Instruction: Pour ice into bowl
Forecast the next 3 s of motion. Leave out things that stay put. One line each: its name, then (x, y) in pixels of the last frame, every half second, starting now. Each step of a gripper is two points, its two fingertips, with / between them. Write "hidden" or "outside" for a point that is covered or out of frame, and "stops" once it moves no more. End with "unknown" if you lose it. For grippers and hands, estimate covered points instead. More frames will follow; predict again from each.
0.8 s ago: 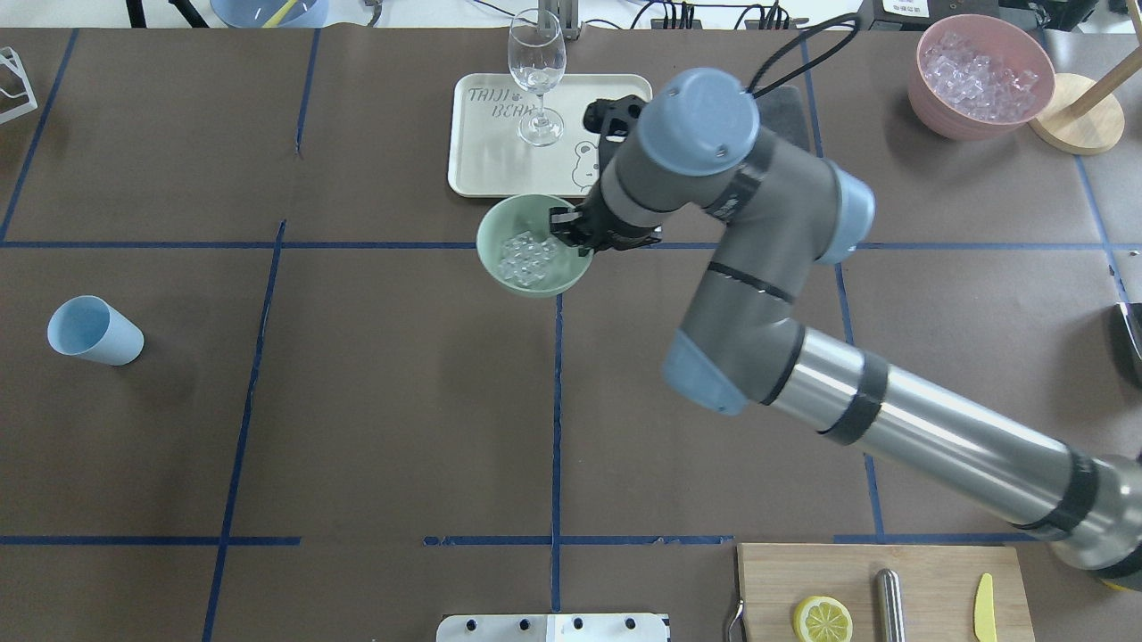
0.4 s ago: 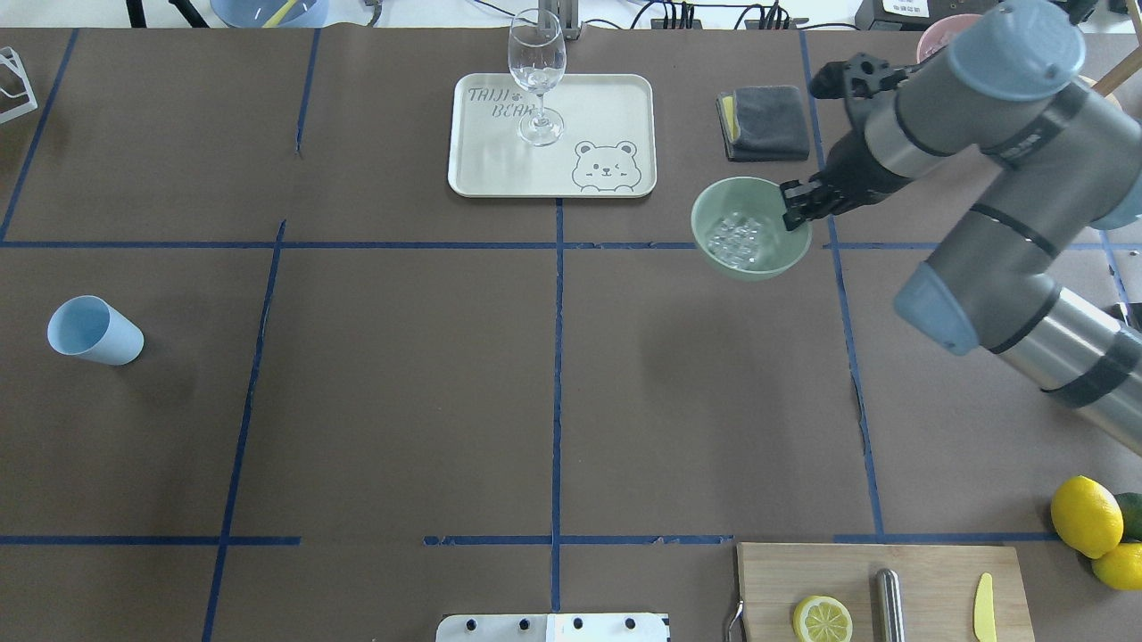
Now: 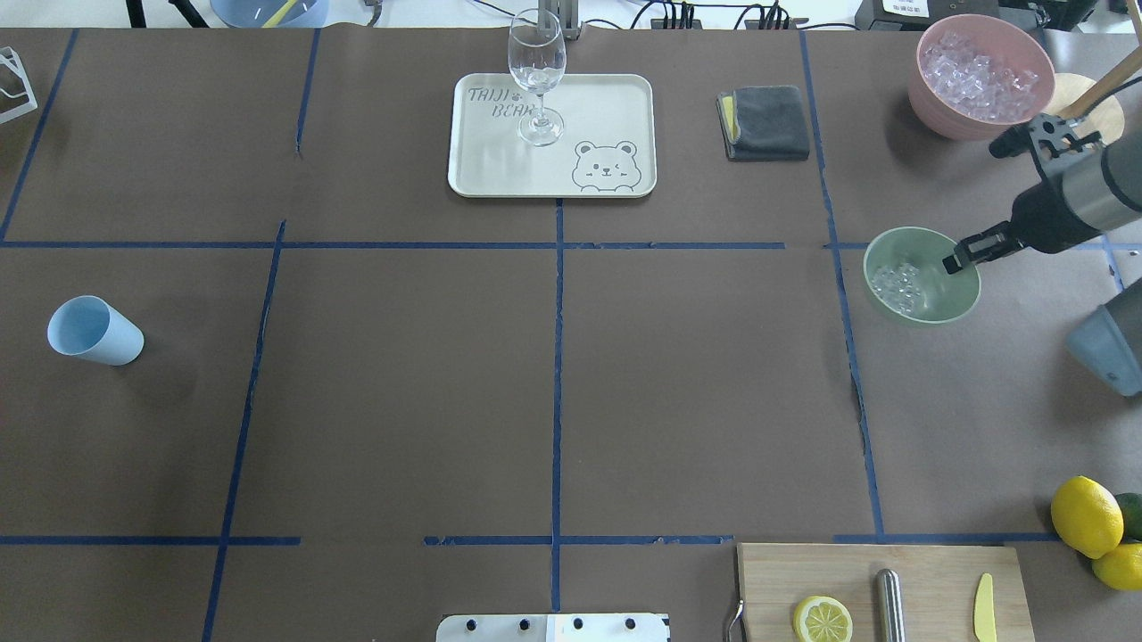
green bowl with ice: (921, 276) (970, 320) stops
robot's right gripper: (946, 266)/(948, 266) (998, 310)/(1001, 310) (1004, 300)/(1023, 293) (1100, 261)/outside outside outside outside

